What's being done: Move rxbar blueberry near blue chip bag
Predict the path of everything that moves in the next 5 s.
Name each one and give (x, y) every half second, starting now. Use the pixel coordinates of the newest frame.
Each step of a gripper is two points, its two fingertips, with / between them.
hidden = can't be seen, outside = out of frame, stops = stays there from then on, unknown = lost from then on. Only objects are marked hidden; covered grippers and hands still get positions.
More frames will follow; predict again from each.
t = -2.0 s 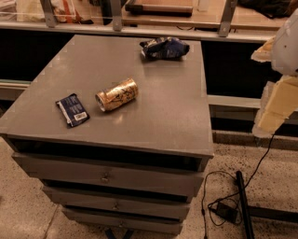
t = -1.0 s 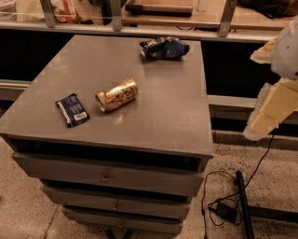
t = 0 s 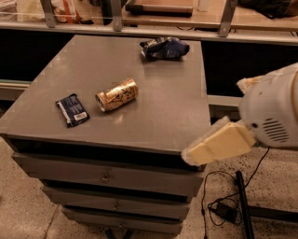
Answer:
robot gripper with yellow fingers: (185, 157)/(239, 84) (156, 159)/(213, 97) (141, 160)/(192, 103) (135, 160)/(187, 104) (115, 161)/(167, 107) (87, 159)/(137, 104) (64, 163)/(112, 107) (53, 159)/(102, 108) (46, 159)/(95, 107) (39, 157)/(88, 106) (36, 150)/(87, 102)

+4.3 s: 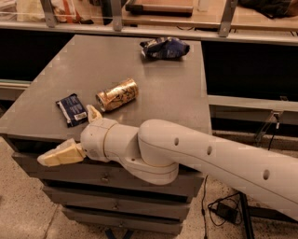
gold soda can: (117, 95) (117, 95) (117, 95) (117, 95) (117, 95) (117, 95) (117, 95) (117, 95) (117, 95) (120, 95) (123, 95)
robot gripper with yellow fingers: (40, 160)/(89, 107) (37, 153)/(87, 103) (34, 146)/(85, 100) (34, 139)/(84, 97) (37, 132)/(82, 96) (41, 125)/(81, 95) (48, 115)/(69, 98) (54, 109)/(63, 102) (56, 106)/(61, 102) (51, 114)/(75, 95) (46, 122)/(88, 89)

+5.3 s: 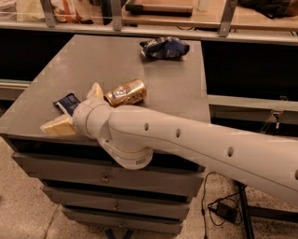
dark blue rxbar blueberry: (72, 109) (72, 109) (72, 109) (72, 109) (70, 109) (68, 110) (67, 101) (71, 88) (88, 74) (113, 69) (126, 66)
robot gripper with yellow fingers: (43, 128)/(96, 84) (45, 129)/(98, 87) (48, 128)/(96, 90) (50, 126)/(90, 95) (53, 123)/(84, 99) (56, 119)/(78, 103) (55, 108)/(74, 95) (58, 93)/(79, 82) (75, 78)/(96, 69) (102, 73)/(122, 64) (115, 71)/(135, 62)

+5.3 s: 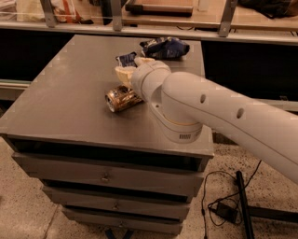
dark blue rxbar blueberry: (129, 65) (144, 58) (160, 56) (170, 58) (171, 63) (172, 67) (172, 66) (172, 63) (172, 62) (176, 65) (177, 66)
robot gripper with yellow fingers: (117, 69)/(136, 60) (132, 62)/(151, 53) (147, 60)/(166, 53) (157, 62)/(176, 55) (160, 67)/(178, 60) (161, 70)/(179, 63) (161, 70)/(178, 63) (162, 67)/(178, 60) (162, 65)/(178, 58) (161, 65)/(188, 56) (157, 68)/(196, 55)

